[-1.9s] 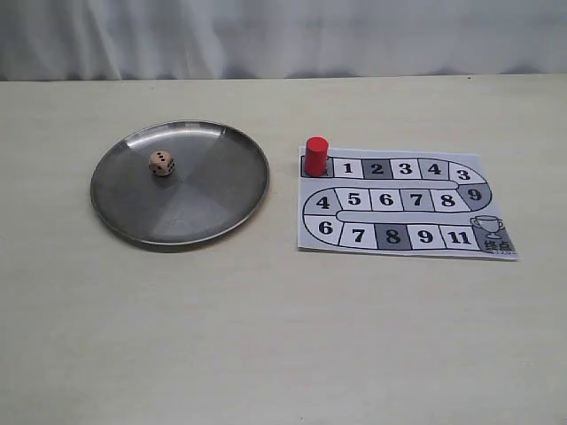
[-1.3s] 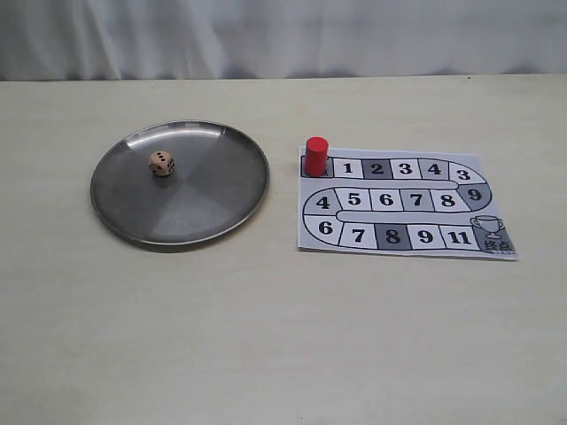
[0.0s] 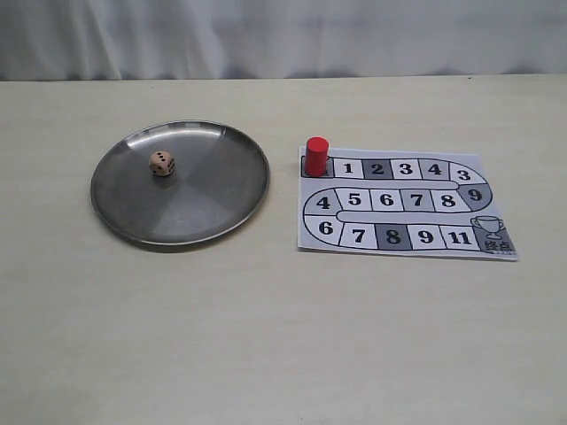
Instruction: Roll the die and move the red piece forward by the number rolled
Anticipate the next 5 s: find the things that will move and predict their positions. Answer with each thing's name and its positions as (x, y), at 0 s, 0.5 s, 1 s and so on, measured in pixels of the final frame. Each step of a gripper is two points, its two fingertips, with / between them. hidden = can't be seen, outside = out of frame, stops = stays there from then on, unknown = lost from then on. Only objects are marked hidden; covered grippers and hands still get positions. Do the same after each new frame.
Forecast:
wooden die: (161, 163) (161, 163) (161, 163) hidden hidden hidden hidden hidden (397, 171) (420, 196) (444, 222)
robot's right gripper: outside (456, 215)/(460, 215) (231, 168)/(274, 155) (156, 160)/(196, 147) (142, 173)/(173, 159) (155, 165)/(180, 152) (243, 63)/(273, 51) (386, 150)/(414, 149) (370, 142)/(417, 140) (365, 140)/(422, 138) (403, 106)/(408, 106)

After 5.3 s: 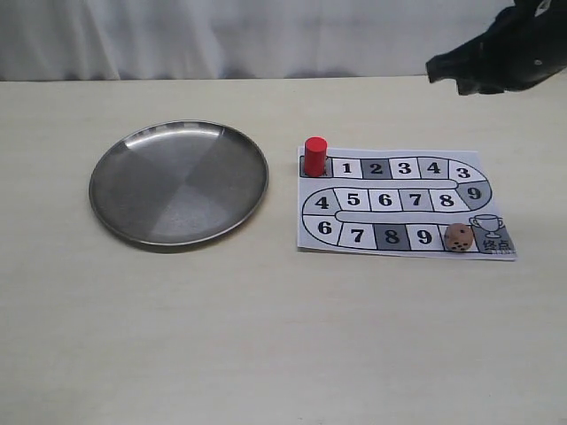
red cylinder game piece: (316, 156) (316, 156) (316, 156) (316, 156) (316, 156) (316, 156) (316, 156) (322, 145) (338, 118) (353, 91) (356, 119)
robot's right gripper: (461, 87)/(465, 86) (469, 244)/(473, 243) (456, 268)/(459, 268) (460, 267)/(463, 266) (382, 183)/(414, 180) (299, 148)/(351, 141) (295, 161)/(331, 153) (302, 157)/(324, 152) (305, 137)/(328, 131) (344, 23)/(372, 18) (336, 162)/(358, 157)

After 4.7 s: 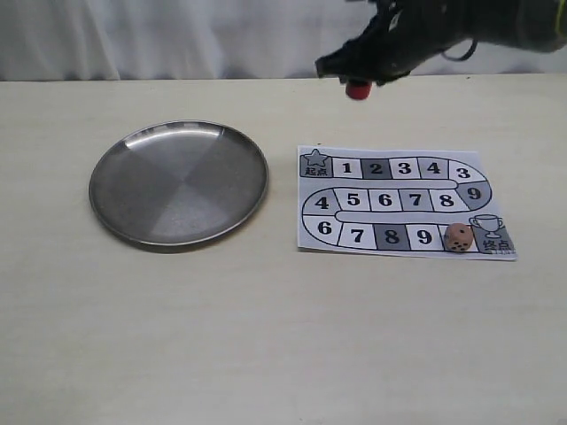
red cylinder game piece: (359, 81) (354, 145) (353, 158) stops
robot's right gripper: (341, 83)/(367, 78) (336, 162)/(358, 157) (324, 121)/(371, 112) (399, 8)/(404, 7) (486, 95)/(491, 94) (553, 214)/(558, 213) outside outside outside stops

